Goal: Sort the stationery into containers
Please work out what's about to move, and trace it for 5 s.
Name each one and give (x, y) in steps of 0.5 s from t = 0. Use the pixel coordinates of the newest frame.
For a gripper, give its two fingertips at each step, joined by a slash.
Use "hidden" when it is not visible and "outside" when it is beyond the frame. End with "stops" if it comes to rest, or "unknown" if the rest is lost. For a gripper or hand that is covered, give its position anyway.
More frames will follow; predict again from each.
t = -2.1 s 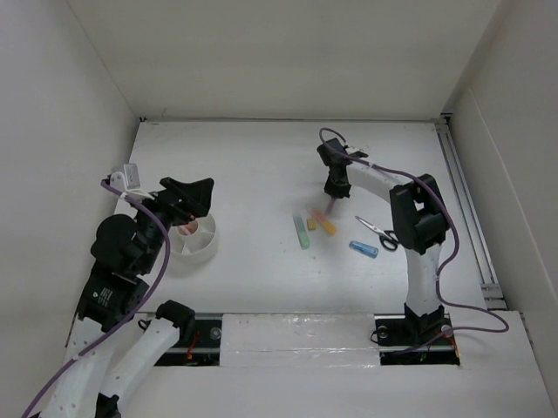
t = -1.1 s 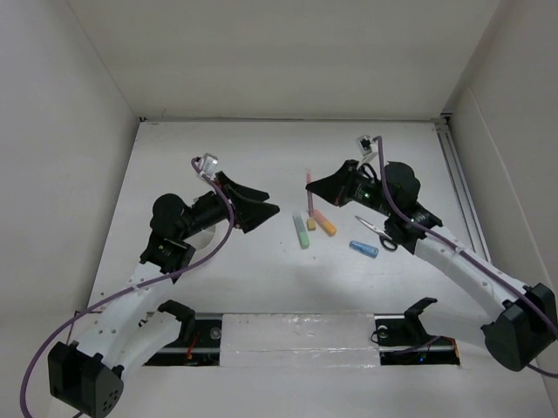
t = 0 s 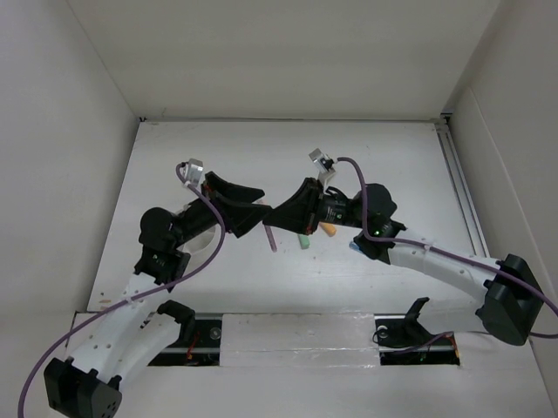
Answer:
pink pen: (268, 226) (264, 222) (260, 218) (239, 201) (212, 185) hidden hidden hidden hidden hidden (180, 224)
robot's left gripper: (263, 191)/(270, 205) (268, 198)/(269, 201) (268, 193)/(269, 194) (242, 172)/(244, 172) (181, 166)/(183, 165) (164, 176)/(166, 175) (178, 185)/(181, 184) (177, 191)/(180, 190) (175, 195)/(180, 193) (160, 194)/(194, 184) (141, 180)/(176, 167)
robot's right gripper: (263, 218)/(263, 217) (261, 217)/(260, 217) (257, 216)/(257, 209) (266, 218)/(268, 202) (299, 224)/(302, 204) (309, 236)/(310, 213) (310, 237)/(311, 214) (310, 238)/(311, 214) (309, 237)/(310, 214) (307, 230)/(311, 211) (305, 217)/(325, 216)

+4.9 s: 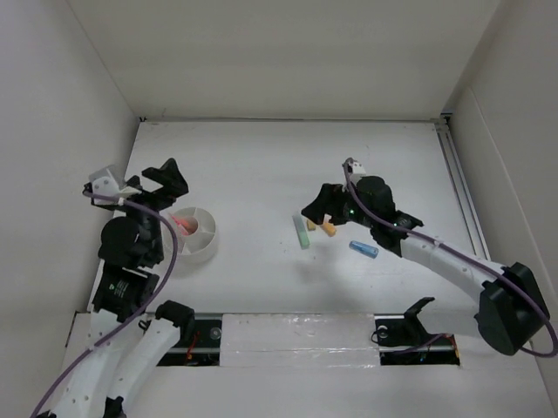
green highlighter: (301, 231) (301, 231) (301, 231) (300, 230) (288, 227) (267, 222) (247, 216) (241, 206) (222, 197) (184, 190) hidden
robot's left gripper: (138, 174)/(173, 158) (151, 199)/(184, 187) (157, 199)/(189, 189) (158, 200)/(190, 189) (190, 197)/(219, 189) (226, 197)/(249, 191) (231, 199)/(252, 194) (245, 196)/(246, 196) (220, 175)/(223, 174) (157, 169)/(160, 167) (168, 155)/(172, 154)
robot's right gripper: (301, 211)/(321, 209) (300, 229)/(319, 227) (294, 236)/(309, 233) (297, 235)/(304, 234) (287, 233)/(294, 231) (256, 228)/(263, 225) (242, 222)/(249, 219) (241, 220)/(247, 216) (233, 224)/(259, 209) (261, 239)/(284, 220) (263, 261)/(282, 239)

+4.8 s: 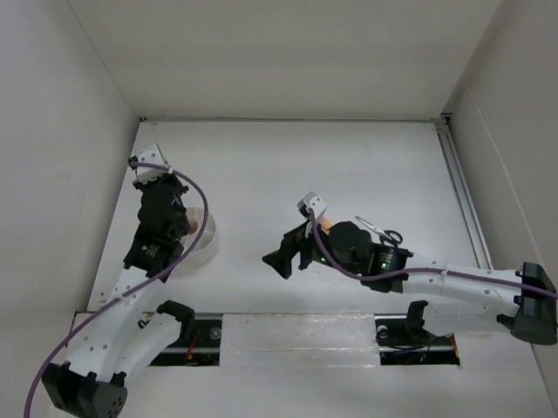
green highlighter: hidden hidden (166, 185) (174, 196) (178, 201) (178, 202) (183, 207) (184, 209) (184, 209) (188, 211) (188, 211)
robot's left gripper: (158, 165)/(161, 164) (140, 144)/(144, 143) (161, 159)/(164, 159) (175, 177)/(178, 177) (179, 181)/(182, 182) (178, 182)/(181, 182) (187, 188)/(190, 188) (182, 186)/(185, 187) (181, 188)/(185, 188) (179, 189)/(185, 190) (144, 166)/(180, 162)
robot's right gripper: (263, 256)/(283, 235) (265, 264)/(284, 241) (264, 267)/(282, 244) (271, 266)/(287, 242) (274, 265)/(290, 240) (277, 266)/(292, 241) (278, 266)/(293, 241) (281, 266)/(296, 241) (281, 266)/(296, 241) (281, 264)/(297, 239) (282, 248)/(304, 231)

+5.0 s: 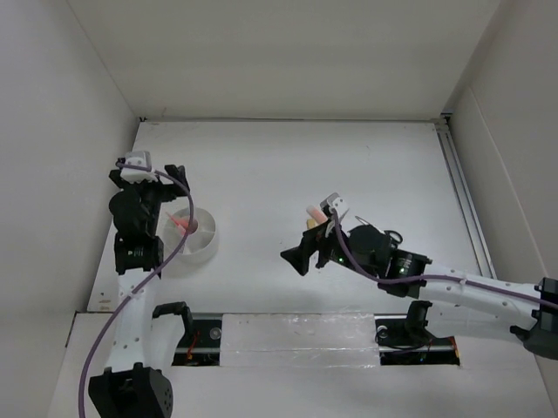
orange highlighter: (322, 221) (322, 221) (322, 221) (322, 221) (327, 219) (322, 219) (286, 210) (254, 203) (238, 206) (232, 207) (228, 202)
robot's left gripper: (145, 168)/(181, 165) (155, 162)/(186, 158) (167, 174)/(198, 168) (163, 175)/(195, 167) (163, 175)/(195, 167) (182, 173)/(213, 171) (230, 176)/(249, 190) (234, 180)/(252, 192) (225, 180)/(243, 183) (227, 181)/(240, 183) (236, 182)/(239, 183)
robot's right gripper: (281, 251)/(302, 233) (320, 219)/(347, 217) (317, 218)/(340, 213) (318, 228)/(337, 222) (324, 225)/(330, 223) (328, 219)/(336, 218) (280, 214)/(286, 211) (250, 201)/(257, 198) (232, 218)/(238, 214) (230, 211)/(237, 208) (229, 213)/(236, 209)

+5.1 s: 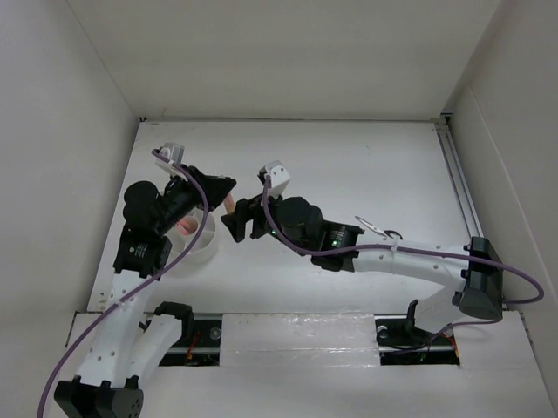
orange highlighter: (228, 200) (196, 179) (175, 172) (176, 192) (176, 204) (176, 208) (176, 211) (178, 216) stops
robot's left gripper: (231, 178)/(233, 179) (195, 151)/(199, 152) (177, 146)/(180, 147) (181, 170)/(184, 171) (178, 180)/(181, 181) (175, 187)/(179, 187) (172, 187)/(176, 187) (168, 190)/(177, 190) (148, 182)/(182, 178) (149, 176)/(178, 169) (153, 212)/(175, 197)
robot's right gripper: (221, 216)/(246, 203) (252, 222)/(280, 207) (268, 234)/(293, 217) (271, 237)/(295, 218) (279, 237)/(302, 217) (283, 237)/(305, 217) (286, 238)/(308, 217) (288, 238)/(310, 217) (291, 225)/(316, 209) (305, 214)/(334, 212) (302, 227)/(329, 225)

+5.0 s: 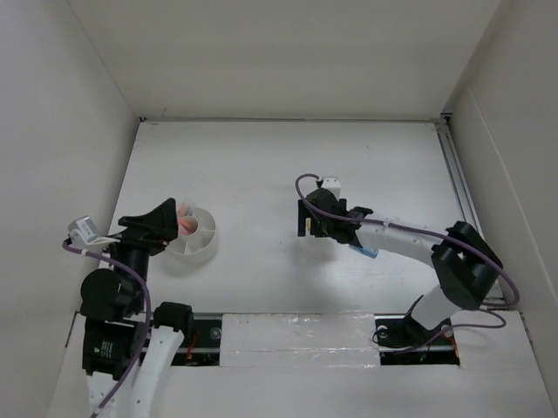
small yellow eraser: (311, 224) hidden hidden hidden hidden (261, 218) (243, 225) hidden hidden hidden hidden
robot's left gripper: (149, 212)/(171, 197) (141, 219)/(166, 205) (144, 218)/(171, 206) (144, 218)/(171, 207) (145, 217)/(172, 206) (201, 207)/(227, 207) (219, 211)/(240, 210) (219, 211)/(238, 210) (227, 211)/(238, 211) (234, 212)/(238, 213) (233, 212)/(238, 212)
robot's right gripper: (301, 227)/(328, 226) (301, 223)/(322, 223) (307, 225)/(319, 225) (305, 227)/(315, 226) (307, 227)/(312, 227) (268, 223)/(274, 221) (237, 229)/(243, 225) (236, 223)/(241, 219) (233, 221)/(239, 217) stops

